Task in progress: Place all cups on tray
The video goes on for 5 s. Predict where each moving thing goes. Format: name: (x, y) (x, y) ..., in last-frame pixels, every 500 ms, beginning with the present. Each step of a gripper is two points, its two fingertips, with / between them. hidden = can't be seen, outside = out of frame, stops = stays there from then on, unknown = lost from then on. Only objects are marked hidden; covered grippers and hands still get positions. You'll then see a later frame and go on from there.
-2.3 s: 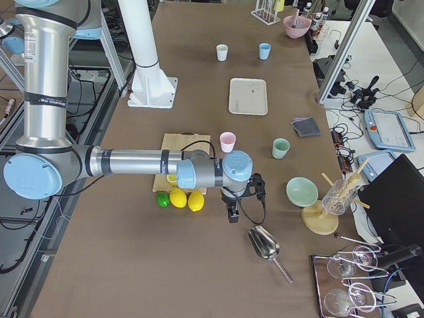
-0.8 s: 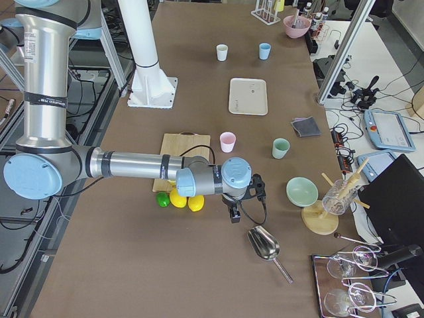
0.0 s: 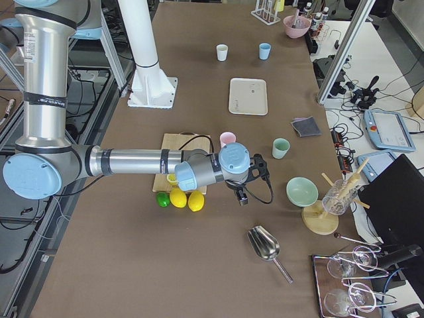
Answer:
pink cup: (227, 142) hidden hidden hidden (227, 142) (232, 131) (237, 116) (241, 100) stops
cream cup: (222, 52) (222, 52) (222, 52) (222, 52) (222, 52) (222, 52) (222, 52) (222, 52) (224, 54) (226, 55) (231, 60)
robot's left gripper: outside outside outside/(233, 2) (236, 7)/(236, 11) (235, 12)/(235, 15) (234, 17)/(234, 21) (228, 29)/(228, 35) (225, 38)/(224, 43) (223, 43)/(223, 47) (222, 49)/(222, 50) (234, 54)/(234, 54)
robot's right gripper: (233, 177)/(241, 198) (235, 158)/(242, 179) (233, 135)/(236, 153) (228, 132)/(231, 147) (230, 141)/(232, 153) (229, 144)/(229, 144) (240, 119)/(240, 119) (243, 102)/(244, 102) (242, 99)/(243, 100) (244, 94)/(244, 99) (261, 99)/(264, 113)

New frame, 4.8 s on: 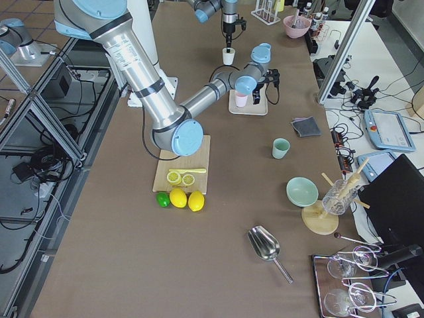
green cup: (280, 148) (280, 148) (280, 148) (280, 148) (280, 148) (278, 148) (276, 146) (272, 129) (268, 112) (264, 107) (261, 104)
cream cup: (228, 56) (237, 67) (246, 77) (248, 80) (248, 80) (248, 80) (248, 80) (248, 80) (248, 80) hidden hidden
robot's left gripper: (229, 52)/(229, 52) (242, 64)/(243, 64) (248, 71)/(249, 74) (247, 69)/(250, 76) (247, 68)/(250, 75) (250, 62)/(252, 68) (263, 39)/(263, 46) (269, 33)/(269, 40) (268, 38)/(268, 44) (266, 42)/(266, 48) (268, 47)/(268, 49)
robot's right gripper: (254, 92)/(255, 104) (272, 118)/(276, 134) (276, 138)/(279, 154) (277, 143)/(278, 158) (279, 145)/(278, 158) (276, 149)/(275, 157) (275, 150)/(275, 151) (277, 130)/(277, 130) (267, 115)/(267, 115) (264, 104)/(264, 104) (258, 101)/(258, 102)

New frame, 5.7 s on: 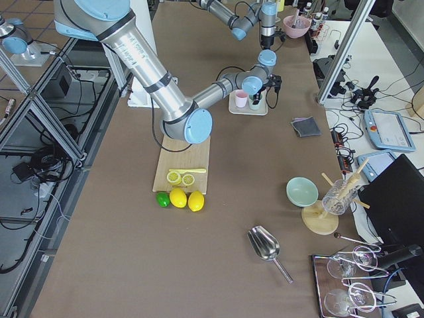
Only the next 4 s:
robot's left gripper: (265, 66)/(265, 66) (259, 75)/(259, 75) (264, 58)/(265, 64) (262, 40)/(262, 44) (258, 18)/(256, 23) (249, 2)/(245, 8) outside/(239, 5) stops
robot's right gripper: (255, 95)/(254, 103) (256, 91)/(255, 104) (261, 90)/(260, 103) (269, 101)/(268, 116) (277, 126)/(279, 143) (266, 161)/(270, 180) (254, 172)/(258, 193) stops

